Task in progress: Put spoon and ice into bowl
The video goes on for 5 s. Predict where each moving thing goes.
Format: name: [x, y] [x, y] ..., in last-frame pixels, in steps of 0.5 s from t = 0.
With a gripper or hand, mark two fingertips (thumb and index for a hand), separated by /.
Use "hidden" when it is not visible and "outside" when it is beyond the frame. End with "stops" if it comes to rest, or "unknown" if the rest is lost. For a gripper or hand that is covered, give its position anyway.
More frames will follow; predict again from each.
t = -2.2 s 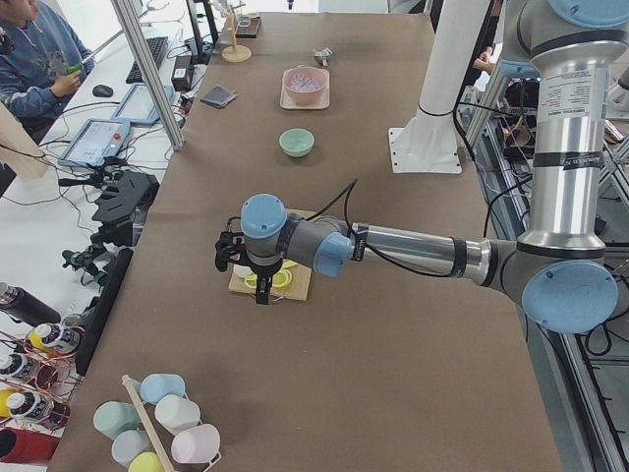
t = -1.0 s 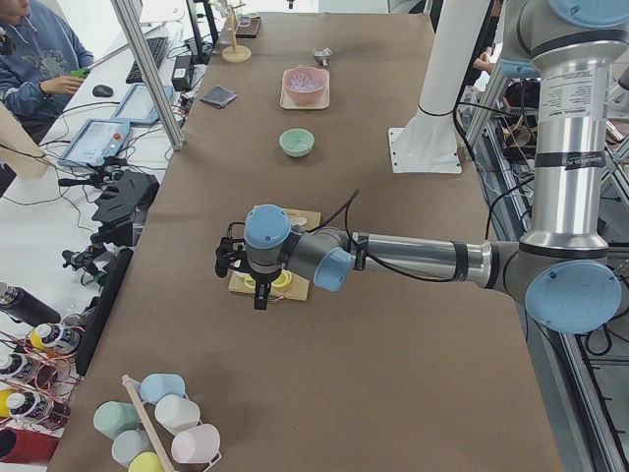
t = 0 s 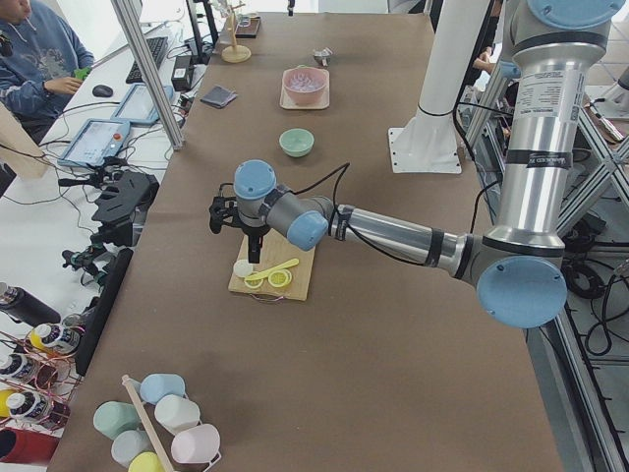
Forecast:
white spoon: hidden hidden [289, 222] [289, 222] [290, 215] [290, 183] [291, 150] [292, 133] [291, 134] [290, 139] [290, 144]
human hand on the left: [78, 78]/[84, 82] outside outside outside [7, 6]/[11, 11] [27, 28]/[34, 29] [43, 46]/[53, 47] stops
human hand on the right: outside outside outside outside [76, 43]/[80, 50] [63, 43]/[66, 51] [52, 44]/[55, 51] stops
robot's left gripper: [255, 256]/[258, 227] [266, 227]/[268, 204] [276, 226]/[279, 210] [278, 228]/[280, 217] [280, 221]/[281, 217] [280, 185]/[280, 182] [285, 147]/[285, 144] [286, 134]/[286, 131] [283, 135]/[284, 132] [282, 140]/[284, 128] [282, 142]/[285, 124]
robot's right gripper: [291, 16]/[290, 10] [293, 37]/[292, 31] [292, 55]/[292, 48] [292, 57]/[291, 50] [292, 57]/[291, 50] [293, 60]/[292, 52] [295, 66]/[294, 57] [296, 68]/[294, 59] [300, 72]/[298, 64] [304, 76]/[301, 69] [308, 79]/[304, 73]

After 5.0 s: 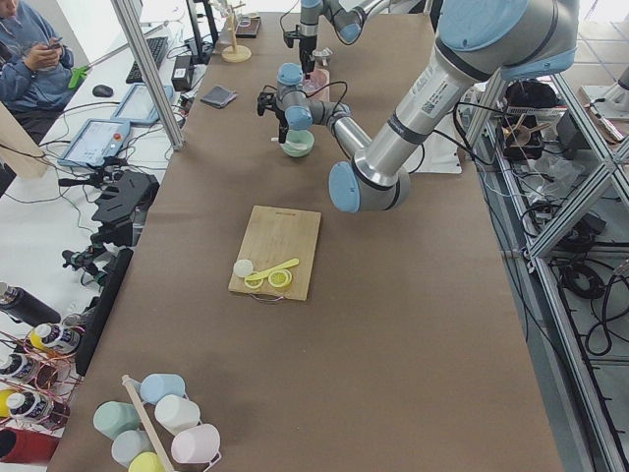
clear ice cube: [307, 81] [308, 82] [309, 82] [305, 79] [298, 77] [292, 104] [297, 124] hidden hidden hidden hidden
human hand on the left: [46, 45]/[57, 50] [45, 46]/[57, 50] [45, 46]/[57, 50] [45, 47]/[57, 50] [44, 47]/[56, 50] [43, 47]/[53, 50] [12, 33]/[15, 30] [3, 26]/[4, 22] [4, 23]/[7, 18] stops
human hand on the right: [53, 41]/[58, 48] [54, 41]/[58, 48] [54, 41]/[58, 48] [54, 42]/[58, 48] [54, 42]/[58, 48] [53, 42]/[57, 48] [52, 45]/[46, 50] [53, 45]/[44, 51] [56, 44]/[46, 50] stops
robot's left gripper: [282, 142]/[285, 124] [281, 142]/[284, 124] [281, 141]/[284, 123] [281, 141]/[284, 122] [277, 141]/[280, 122] [256, 164]/[263, 143] [247, 174]/[254, 152] [252, 179]/[257, 157] [244, 202]/[252, 180] [249, 252]/[263, 226] [274, 288]/[286, 260]
robot's right gripper: [307, 79]/[304, 73] [310, 82]/[306, 76] [310, 83]/[307, 78] [309, 81]/[308, 79] [301, 77]/[300, 75] [291, 106]/[290, 103] [293, 134]/[293, 131] [300, 102]/[299, 95] [284, 51]/[283, 43] [287, 19]/[283, 11] [297, 10]/[292, 3]

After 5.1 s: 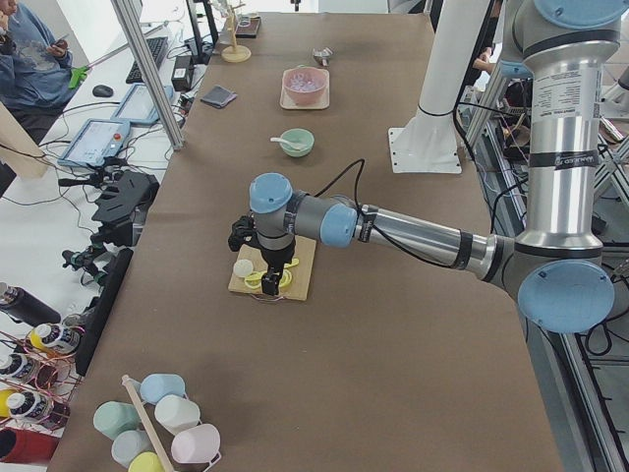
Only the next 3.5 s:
human hand on the left: [6, 19]/[8, 14] [6, 16]/[8, 11] [15, 21]/[18, 17] [39, 39]/[44, 39] [64, 57]/[71, 60] [80, 71]/[88, 75] [79, 74]/[86, 78] [78, 77]/[85, 80]
human hand on the right: [58, 43]/[49, 50] [51, 47]/[50, 54] [47, 49]/[51, 56] outside outside outside outside [45, 5]/[42, 2]
robot's left gripper: [275, 292]/[287, 264] [272, 304]/[284, 274] [271, 322]/[280, 290] [267, 332]/[275, 298] [265, 336]/[273, 301] [263, 333]/[272, 299] [266, 335]/[274, 301] [275, 347]/[282, 312]
robot's right gripper: [298, 10]/[294, 3] [302, 9]/[298, 1] [303, 10]/[299, 2] [305, 11]/[301, 3] [306, 10]/[302, 2] [309, 11]/[306, 3] [312, 12]/[308, 4] [314, 13]/[311, 5]

